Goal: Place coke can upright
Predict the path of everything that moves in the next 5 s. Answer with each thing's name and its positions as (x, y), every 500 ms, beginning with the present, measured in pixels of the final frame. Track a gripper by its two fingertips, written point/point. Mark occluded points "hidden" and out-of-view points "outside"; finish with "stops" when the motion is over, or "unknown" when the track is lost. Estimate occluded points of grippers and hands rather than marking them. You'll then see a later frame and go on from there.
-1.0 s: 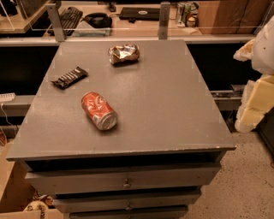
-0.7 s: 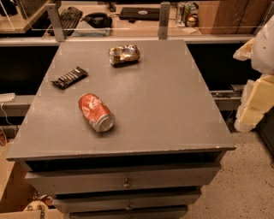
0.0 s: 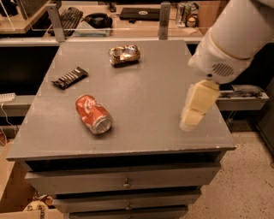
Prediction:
red coke can: (94, 114) (97, 112) (91, 116) (94, 114) (96, 113) (92, 115) (94, 112) (96, 103) (95, 89) (94, 80) (92, 80)
robot gripper: (185, 127)/(190, 63) (141, 126)/(156, 70) (106, 125)/(128, 74) (86, 123)/(125, 81) (74, 124)/(122, 87) (68, 126)/(116, 93) (76, 118)/(109, 94) (81, 105)/(103, 87) (79, 88)/(101, 73) (76, 78)/(94, 64) (74, 80)/(87, 64)

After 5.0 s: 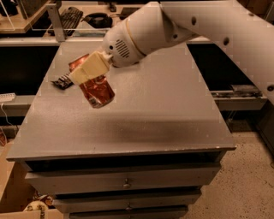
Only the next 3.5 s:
red coke can: (92, 80) (99, 89) (103, 92) (103, 95) (107, 101) (110, 100) stops
robot gripper: (74, 80)/(87, 64) (84, 90)/(92, 68) (92, 96)/(96, 70) (95, 101)/(96, 72) (98, 107)/(100, 79) (102, 106)/(104, 78) (109, 114)/(114, 70) (116, 121)/(120, 63)

